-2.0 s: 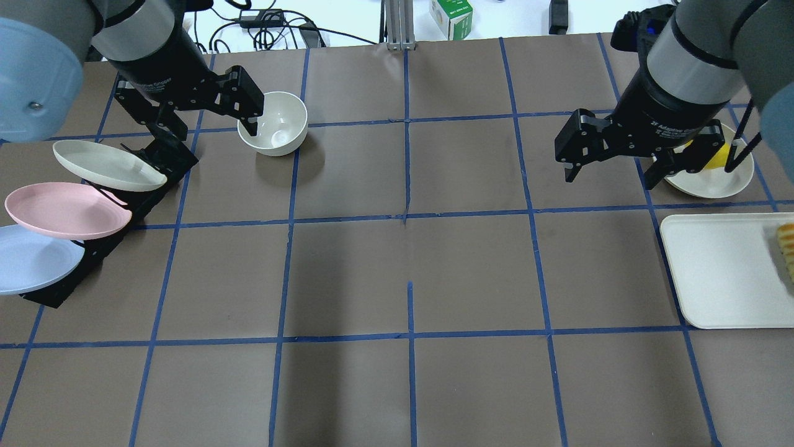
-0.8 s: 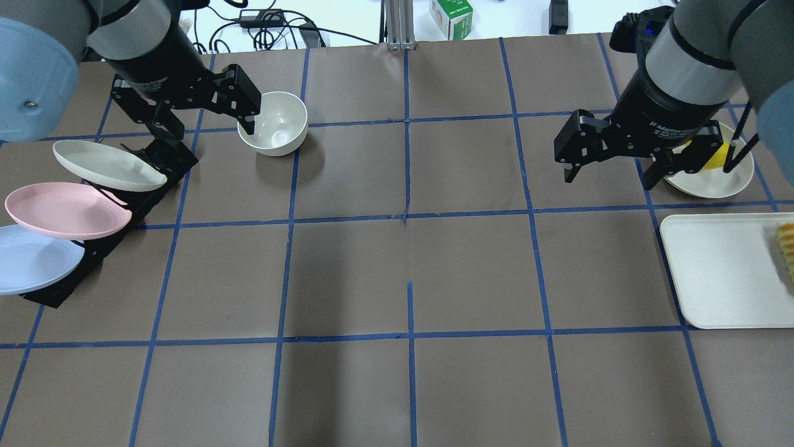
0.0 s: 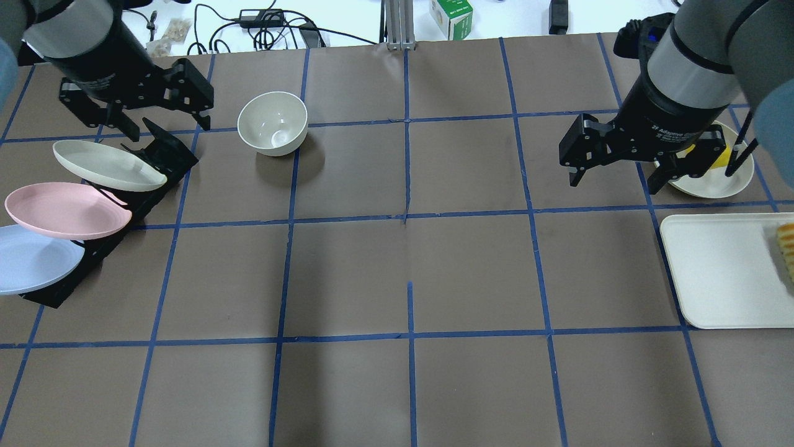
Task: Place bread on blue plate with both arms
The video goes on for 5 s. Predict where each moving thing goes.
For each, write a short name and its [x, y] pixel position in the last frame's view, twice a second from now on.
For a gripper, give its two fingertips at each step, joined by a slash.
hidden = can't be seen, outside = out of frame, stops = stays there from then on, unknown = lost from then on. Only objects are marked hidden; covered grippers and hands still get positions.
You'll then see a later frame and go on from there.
blue plate: [24, 260] [24, 260] [24, 260] [24, 260] [24, 260] [24, 260] [24, 260] [21, 258] [14, 255] [0, 252] hidden
ridged golden bread: [790, 252] [790, 252] [790, 252] [790, 252] [790, 252] [790, 252] [790, 252] [790, 252] [791, 250] [793, 236] [791, 225]
robot's left gripper: [141, 141]/[205, 130] [26, 160]/[91, 134] outside outside outside outside outside outside outside outside outside
robot's right gripper: [575, 183]/[647, 190] [635, 182]/[704, 189] [745, 203]/outside outside outside outside outside [790, 258]/outside outside outside outside

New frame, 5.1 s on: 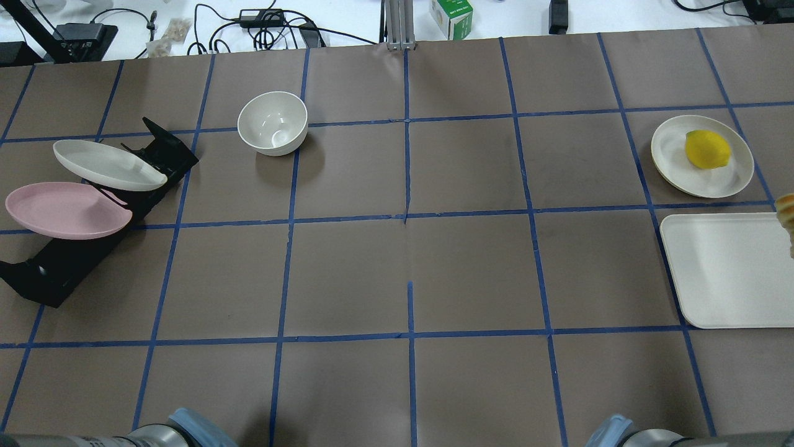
blue plate: hidden [42, 166] [179, 135] [308, 146] [379, 168] [407, 188] stops
ridged golden bread: [790, 223] [768, 215] [745, 208] [739, 208] [706, 202] [682, 194] [625, 182] [551, 176] [464, 174] [438, 182] [423, 192]
robot's left gripper: outside outside [124, 157]/[124, 157] [264, 175]/[264, 175] [339, 195]/[339, 195] [369, 214]/[369, 214] [343, 203]/[359, 189] [292, 156]/[332, 125] [207, 128]/[269, 116] [180, 140]/[248, 134] [196, 134]/[261, 129]
robot's right gripper: outside [771, 213]/[778, 213] [735, 203]/[742, 204] [733, 205]/[740, 205] [700, 200]/[706, 200] [678, 192]/[684, 193] [630, 178]/[636, 178] [541, 168]/[547, 168] [455, 161]/[460, 160] [415, 173]/[420, 173] [401, 188]/[405, 188]

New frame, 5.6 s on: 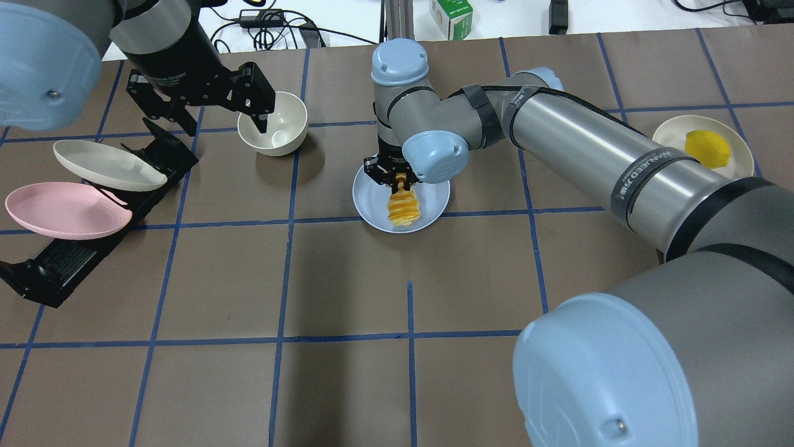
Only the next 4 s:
robot's right gripper: [396, 194]/[407, 193] [381, 188]/[422, 186] [388, 155]/[433, 154] [465, 117]/[518, 120] [531, 114]/[597, 121] [544, 142]/[614, 151] [544, 150]/[612, 158] stops

